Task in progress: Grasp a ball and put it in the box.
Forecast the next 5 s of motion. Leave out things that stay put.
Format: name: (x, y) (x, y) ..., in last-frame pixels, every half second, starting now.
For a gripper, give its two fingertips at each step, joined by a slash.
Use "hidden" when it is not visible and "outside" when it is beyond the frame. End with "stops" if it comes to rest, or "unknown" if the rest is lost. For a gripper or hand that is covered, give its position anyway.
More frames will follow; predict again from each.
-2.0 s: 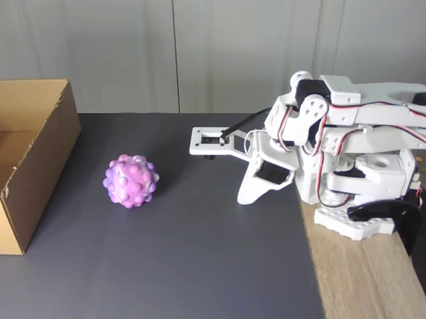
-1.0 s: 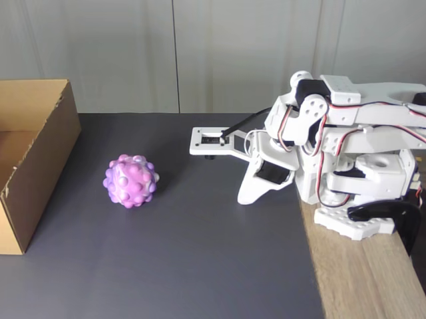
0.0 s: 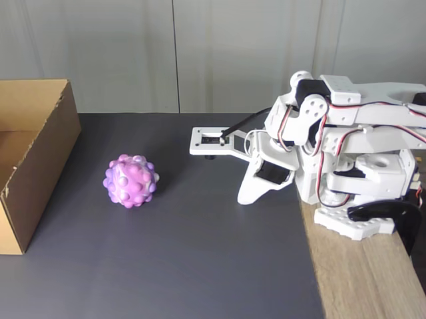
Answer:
gripper: (159, 119)/(159, 119) (159, 119)/(159, 119) (160, 113)/(160, 114) (165, 100)/(163, 105) (159, 52)/(155, 62) (100, 9)/(95, 17) (80, 16)/(69, 28) (82, 36)/(52, 68) (79, 66)/(47, 102) (71, 74)/(47, 100) (63, 79)/(53, 91)

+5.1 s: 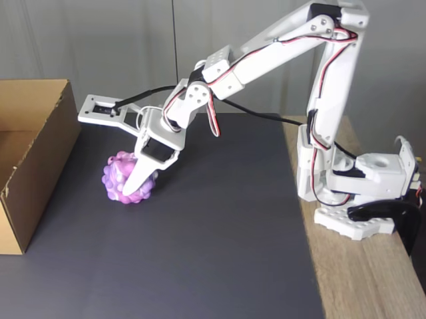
pink and purple bumpy ball: (129, 177) (98, 127) (67, 78) (36, 62) (6, 70) (0, 83) (12, 135) (4, 144) (20, 152) (20, 159) (20, 159)
gripper: (63, 79)/(54, 90) (63, 25)/(53, 34) outside outside outside outside outside outside outside outside (99, 15)/(95, 19)

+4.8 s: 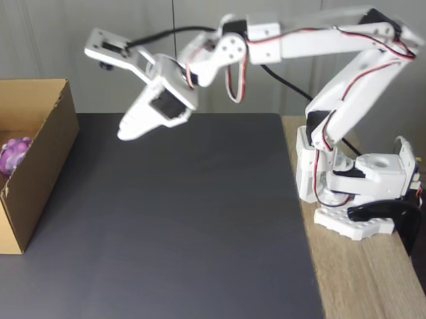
gripper: (73, 1)/(70, 4) (124, 31)/(121, 35) (154, 41)/(152, 46) (156, 69)/(154, 73) (159, 110)/(159, 113) (159, 115)/(159, 117) (160, 113)/(160, 115) (164, 103)/(164, 105) stops

